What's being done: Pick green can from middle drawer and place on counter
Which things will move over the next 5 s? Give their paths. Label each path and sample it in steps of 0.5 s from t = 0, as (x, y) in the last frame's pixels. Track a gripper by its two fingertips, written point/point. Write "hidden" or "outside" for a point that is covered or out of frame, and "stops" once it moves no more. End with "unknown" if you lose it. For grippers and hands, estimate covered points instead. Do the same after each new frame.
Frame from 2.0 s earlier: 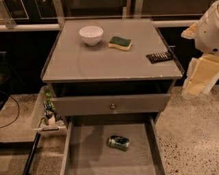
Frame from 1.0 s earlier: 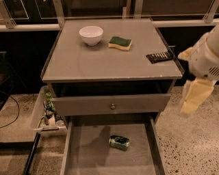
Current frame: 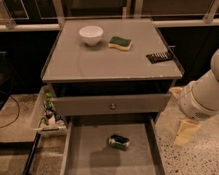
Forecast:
robot gripper: (169, 90)/(176, 146) (157, 105)/(160, 158) (146, 117)/(148, 166) (140, 120)/(142, 166) (136, 122)/(137, 166) (130, 125)/(129, 167) (125, 126)/(124, 166) (123, 125)/(121, 162) (122, 124)/(120, 160) (121, 125)/(119, 159) (120, 126)/(118, 160)

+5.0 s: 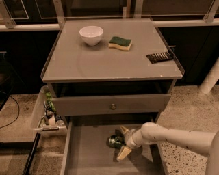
green can: (119, 143) (119, 143) (119, 142) (119, 142) (119, 141) (120, 141) (120, 144) (122, 135) (122, 130) (122, 123) (120, 112)
robot gripper: (120, 126)/(118, 160) (120, 128)/(117, 158) (118, 132)/(115, 154) (117, 133)/(115, 149) (118, 133)/(115, 146) (118, 133)/(116, 146) (118, 135)/(117, 150) (119, 126)/(119, 142) (119, 121)/(119, 138) (118, 114)/(119, 131) (115, 102)/(117, 121)

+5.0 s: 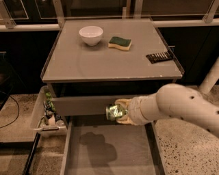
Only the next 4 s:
green can: (120, 112) (124, 81) (125, 68) (123, 62) (120, 53) (120, 47) (122, 48) (121, 50) (121, 50)
robot gripper: (115, 102)/(117, 121) (119, 71)/(121, 91) (120, 58)/(121, 77) (118, 52)/(119, 71) (115, 44)/(116, 61) (116, 38)/(116, 54) (120, 39)/(119, 53) (119, 42)/(117, 55) (119, 42)/(117, 55)

